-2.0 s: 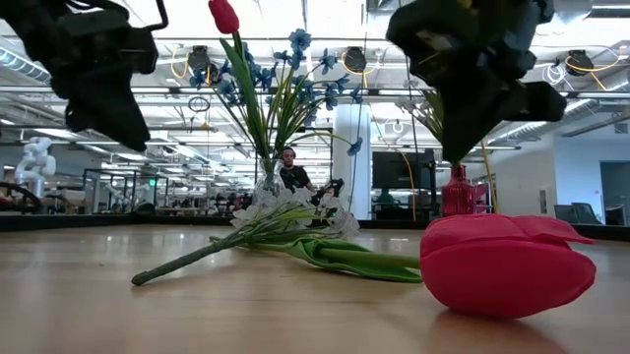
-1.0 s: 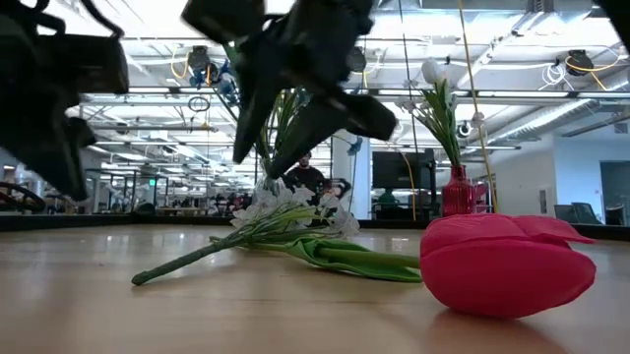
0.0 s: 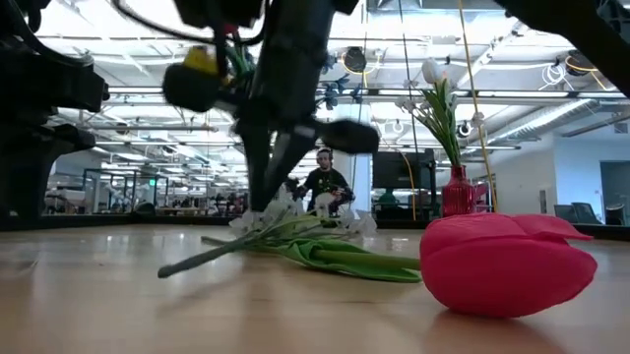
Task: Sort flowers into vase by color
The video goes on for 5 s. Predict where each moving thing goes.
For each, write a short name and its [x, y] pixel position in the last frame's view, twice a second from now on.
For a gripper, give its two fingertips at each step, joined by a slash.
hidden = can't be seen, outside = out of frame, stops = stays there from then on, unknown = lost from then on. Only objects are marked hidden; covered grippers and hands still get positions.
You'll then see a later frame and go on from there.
white flower bunch: [282, 228] [281, 227] [281, 227] [280, 215] [279, 156] [321, 93] [402, 47] [449, 33] [483, 29] [487, 40] [485, 47]
red tulip: [443, 263] [443, 263] [443, 263] [447, 261] [469, 255] [481, 254] [478, 257] stops
robot's left gripper: [29, 221]/outside [29, 220]/outside [30, 220]/outside [31, 220]/outside [32, 219]/outside [33, 219]/outside [69, 211]/[44, 214] [139, 196]/[127, 197] [176, 192]/[175, 194] [180, 193]/[181, 195] [184, 192]/[185, 193]
robot's right gripper: [258, 211]/[260, 212] [302, 144]/[307, 145] [265, 190]/[315, 197] [241, 233]/[306, 239] [274, 250]/[278, 250] [337, 72]/[339, 72] [510, 69]/[510, 69] [439, 70]/[439, 70] [475, 52]/[476, 52] [470, 70]/[470, 70] [471, 74]/[471, 74]

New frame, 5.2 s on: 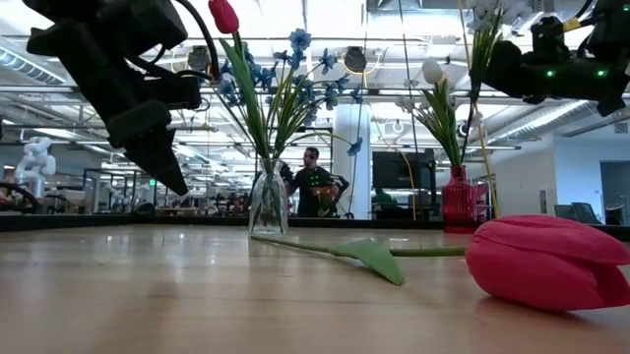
white flower bunch: [484, 48] [476, 70] [469, 91] [461, 113] [458, 113] stops
red tulip: [476, 258] [476, 258] [476, 258] [476, 258] [476, 258] [476, 258] [476, 258] [476, 258] [476, 257] [476, 256] [458, 151]
robot's left gripper: [184, 192]/[185, 193] [183, 192]/[185, 193] [184, 191]/[186, 192] [187, 190]/[188, 191] [186, 190]/[188, 191] [186, 190]/[188, 191] [185, 192]/[184, 193] [230, 160]/[217, 160] [314, 207]/[291, 213] [309, 253]/[299, 254] [368, 169]/[368, 169]
robot's right gripper: [471, 74]/[471, 74] [465, 88]/[465, 88] [455, 119]/[455, 119] [456, 136]/[456, 136] [444, 144]/[449, 145] [444, 134]/[453, 136] [494, 120]/[502, 123] [554, 118]/[554, 118] [539, 110]/[539, 110] [541, 107]/[541, 107] [560, 102]/[560, 102]

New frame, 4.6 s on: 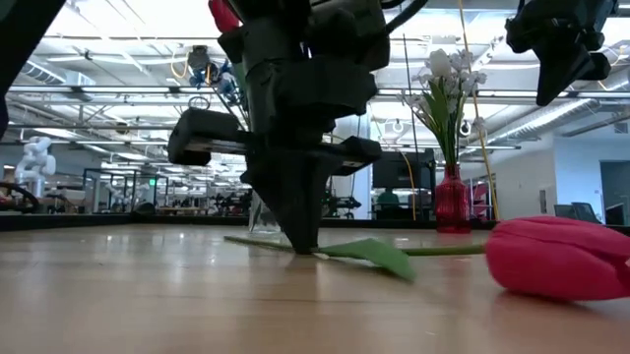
red tulip: [476, 256] [453, 125] [465, 73] [468, 20] [465, 5] [464, 4] [465, 3] [463, 3] [462, 4] [385, 3] [319, 6]
robot's left gripper: [306, 251]/[304, 251] [374, 158]/[374, 158] [423, 108]/[423, 108] [462, 24]/[462, 24] [457, 8]/[457, 8] [460, 4]/[460, 4] [463, 0]/outside outside outside [238, 1]/outside [185, 26]/[183, 18]
robot's right gripper: [542, 106]/[542, 106] [574, 101]/[574, 101] [569, 120]/[569, 120] [520, 73]/[520, 73] [476, 8]/[476, 11] outside/[459, 13] outside [458, 1]/[458, 1] [454, 4]/[454, 4] outside outside

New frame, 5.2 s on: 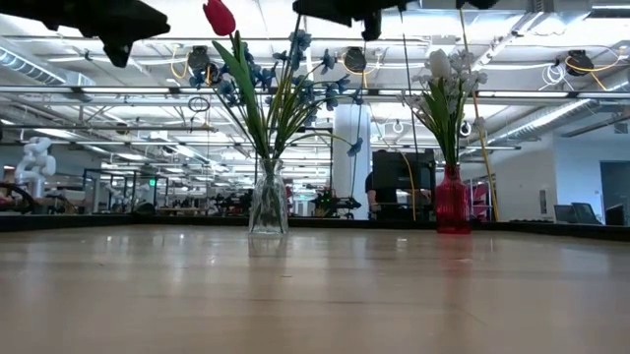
red tulip: [300, 10] [291, 57] [285, 90] [282, 110] stops
robot's left gripper: [171, 28]/[168, 21] [160, 32]/[157, 25] [160, 36]/[157, 28] [160, 36]/[157, 29] [160, 36]/[157, 29] [159, 40]/[156, 33] [160, 75]/[154, 69] [159, 78]/[153, 72] [158, 89]/[151, 83] stops
robot's right gripper: [297, 7]/[297, 7] [285, 55]/[285, 55] [280, 85]/[280, 85] [272, 113]/[275, 116] [284, 107]/[295, 116] [342, 85]/[344, 87] [369, 98]/[370, 98] [390, 112]/[390, 112] [428, 127]/[428, 127] [471, 125]/[471, 125] [492, 94]/[492, 94]

